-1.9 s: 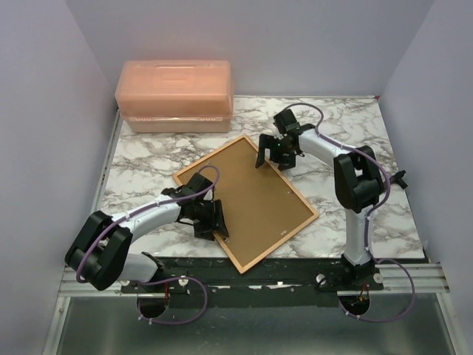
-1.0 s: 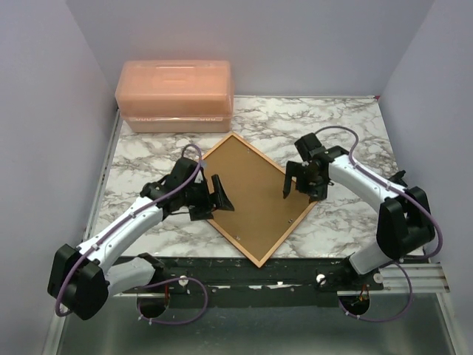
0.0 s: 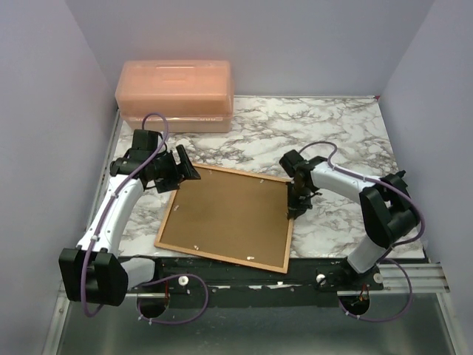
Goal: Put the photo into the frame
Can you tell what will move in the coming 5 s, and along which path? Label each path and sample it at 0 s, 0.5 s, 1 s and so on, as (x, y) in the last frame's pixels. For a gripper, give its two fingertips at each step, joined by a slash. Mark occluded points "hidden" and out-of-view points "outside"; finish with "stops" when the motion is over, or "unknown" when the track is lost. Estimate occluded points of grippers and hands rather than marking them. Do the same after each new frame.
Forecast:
wooden picture frame with photo: (230, 216) (239, 207) (244, 203) (245, 203) (245, 203) (244, 204) (243, 206) (244, 205) (246, 202) stops
robot's left gripper: (179, 186)/(199, 176) (170, 200)/(190, 191) (175, 210)/(194, 201) (178, 209)/(196, 201) (178, 210)/(197, 201) (179, 210)/(197, 202) (179, 210)/(197, 202) (179, 211)/(197, 202) (180, 212)/(198, 204) (181, 209)/(198, 204) (185, 206)/(187, 205)
robot's right gripper: (293, 217)/(293, 217) (302, 194)/(303, 193) (292, 187)/(311, 187) (295, 187)/(303, 188) (296, 187)/(310, 187) (297, 192)/(312, 192) (297, 197)/(310, 198) (300, 195)/(312, 195) (302, 191)/(306, 191) stops

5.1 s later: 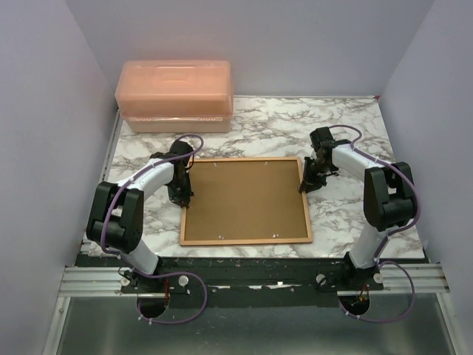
robot's left gripper: (185, 206)/(186, 205) (183, 205)/(193, 203) (183, 202)/(196, 198) (179, 202)/(194, 199) (182, 202)/(189, 201) (185, 202)/(187, 202) (175, 192)/(195, 189) (182, 188)/(208, 187) (203, 193)/(229, 199) (214, 204)/(238, 213) (216, 204)/(239, 215)
robot's right gripper: (302, 190)/(305, 191) (301, 191)/(305, 192) (301, 191)/(304, 192) (301, 191)/(304, 192) (302, 190)/(306, 191) (302, 190)/(306, 191) (299, 190)/(315, 195) (307, 216)/(321, 222) (303, 226)/(315, 231) (296, 225)/(315, 233) (303, 235)/(304, 235)

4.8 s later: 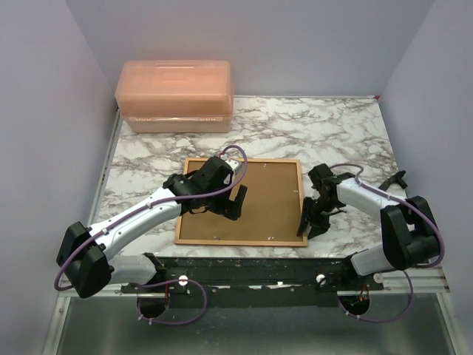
wooden picture frame with photo: (242, 202) (245, 183) (242, 174) (237, 168) (233, 164) (222, 155) (211, 152) (219, 153) (225, 154) (230, 155) (227, 160)
robot's left gripper: (216, 204)/(239, 214) (219, 205)/(241, 220) (220, 195)/(241, 214) (226, 188)/(242, 207) (229, 187)/(234, 195) (222, 181)/(225, 185) (210, 174)/(214, 178) (209, 179)/(213, 185) (214, 184)/(218, 190) (216, 184)/(220, 190) (211, 176)/(215, 182)
robot's right gripper: (299, 233)/(308, 236) (301, 219)/(301, 219) (298, 204)/(299, 204) (295, 195)/(295, 196) (292, 188)/(293, 189) (281, 164)/(298, 171) (287, 138)/(307, 136) (282, 155)/(293, 130) (271, 160)/(273, 127) (262, 163)/(258, 139) (261, 160)/(259, 152)

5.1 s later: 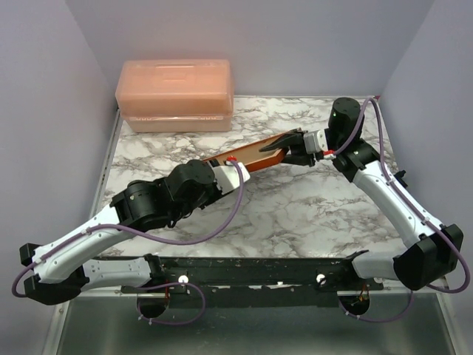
wooden picture frame with photo: (225, 163) (219, 167) (220, 169) (219, 162) (216, 183) (223, 191) (227, 189) (228, 187) (228, 187) (229, 187) (237, 187)
robot's left gripper: (212, 175)/(218, 185) (203, 155)/(227, 181) (191, 133)/(223, 157) (205, 138)/(236, 157) (207, 157)/(235, 168) (205, 176)/(231, 182) (199, 187)/(224, 189) (183, 187)/(208, 183) (157, 189)/(181, 180) stops
robot's right gripper: (261, 161)/(259, 153) (265, 170)/(263, 162) (268, 170)/(267, 163) (260, 140)/(260, 136) (262, 162)/(264, 162) (272, 180)/(274, 183) (275, 174)/(285, 179) (282, 164)/(301, 170) (290, 179)/(310, 187) (280, 189)/(294, 193) (291, 190)/(296, 191)

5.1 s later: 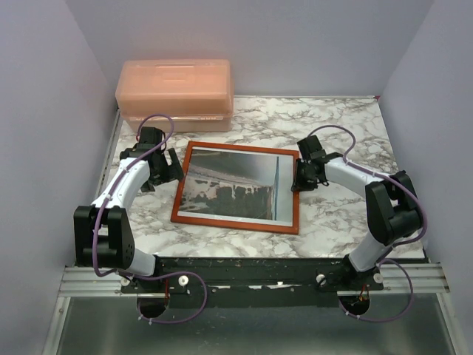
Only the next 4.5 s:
wooden picture frame with photo: (239, 187) (253, 185) (253, 185) (253, 184) (258, 185) (262, 187) stops
robot's left gripper: (154, 189)/(179, 179) (166, 192)/(188, 183) (185, 201)/(203, 193) (192, 206)/(211, 200) (199, 212)/(218, 207) (199, 210)/(222, 204) (189, 175)/(210, 168) (164, 165)/(188, 162) (150, 174)/(176, 173) (145, 163)/(171, 161)
robot's right gripper: (295, 189)/(300, 189) (303, 183)/(323, 186) (294, 184)/(313, 192) (294, 178)/(312, 188) (299, 177)/(317, 187) (303, 176)/(322, 186) (312, 157)/(332, 166) (328, 166)/(350, 175) (330, 183)/(353, 190) (325, 168)/(348, 174)

